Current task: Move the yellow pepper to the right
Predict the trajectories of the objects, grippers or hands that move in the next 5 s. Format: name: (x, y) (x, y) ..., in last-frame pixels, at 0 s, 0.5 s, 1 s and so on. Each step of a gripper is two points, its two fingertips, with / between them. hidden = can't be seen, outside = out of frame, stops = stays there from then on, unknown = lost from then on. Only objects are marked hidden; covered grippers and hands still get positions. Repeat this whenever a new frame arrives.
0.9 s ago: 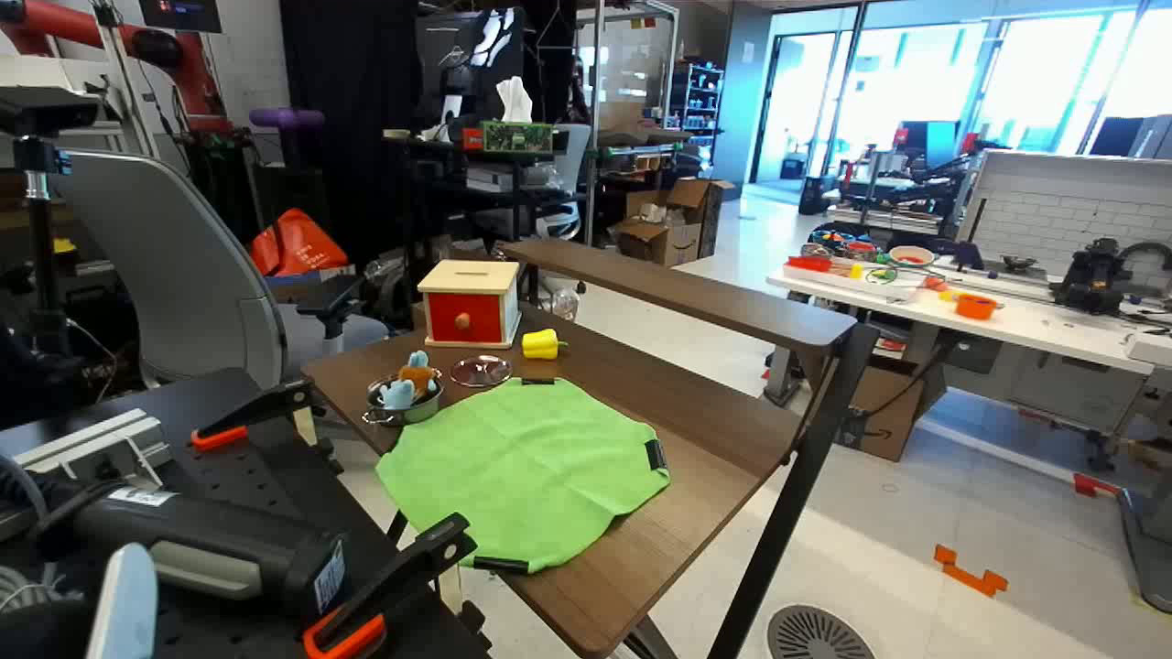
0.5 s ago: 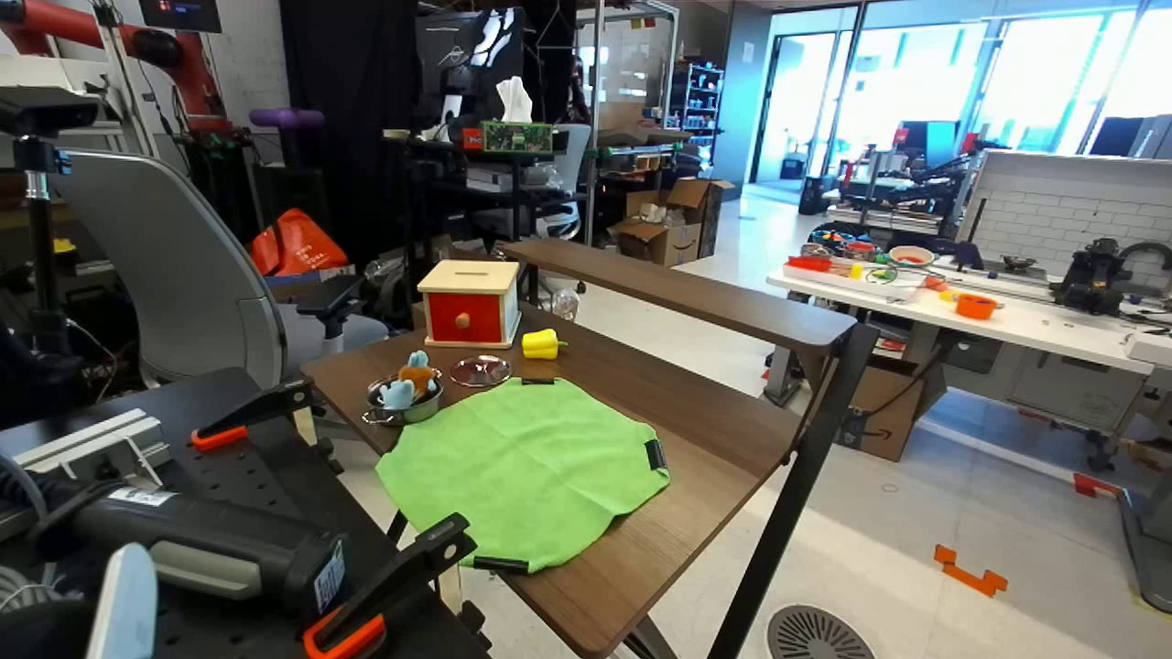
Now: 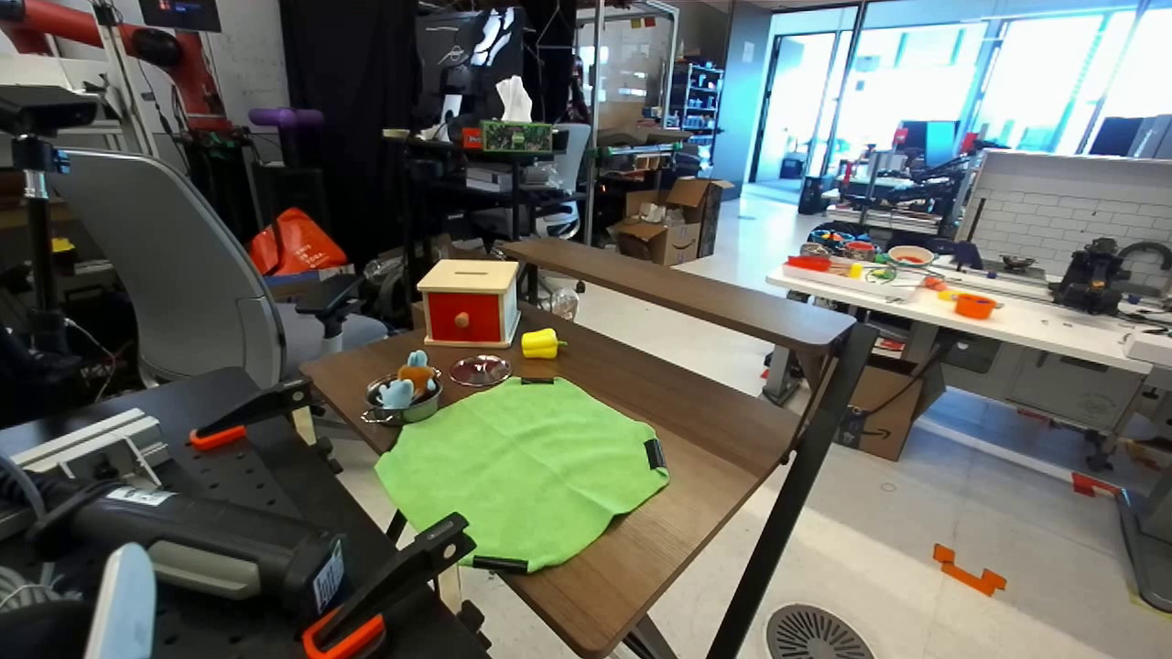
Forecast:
yellow toy pepper: (540, 344) (540, 344) (540, 344) (540, 344) (540, 344) (540, 344) (540, 344) (542, 346) (539, 346) (547, 313) (598, 324)
gripper: outside (430, 126)/(391, 123) (508, 255)/(479, 236) (537, 294)/(513, 266) (545, 319)/(526, 288) (551, 341)/(533, 310) (551, 348)/(532, 318) (547, 361)/(534, 341) (541, 360)/(532, 346) (531, 320)/(518, 310) (604, 309)/(588, 300)

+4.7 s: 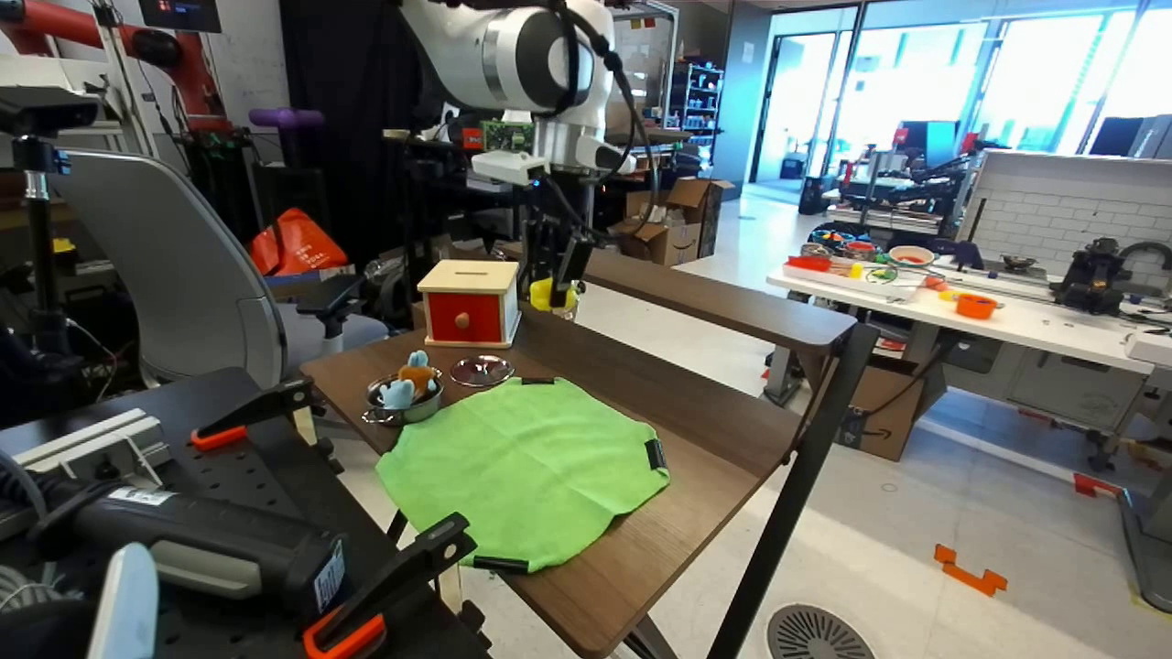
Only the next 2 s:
yellow toy pepper: (551, 295) (640, 350) (703, 404) (698, 445) (700, 458)
gripper: (555, 305)/(540, 296) (655, 342)/(637, 330) (706, 430)/(690, 408) (700, 463)/(686, 441) (697, 477)/(684, 456)

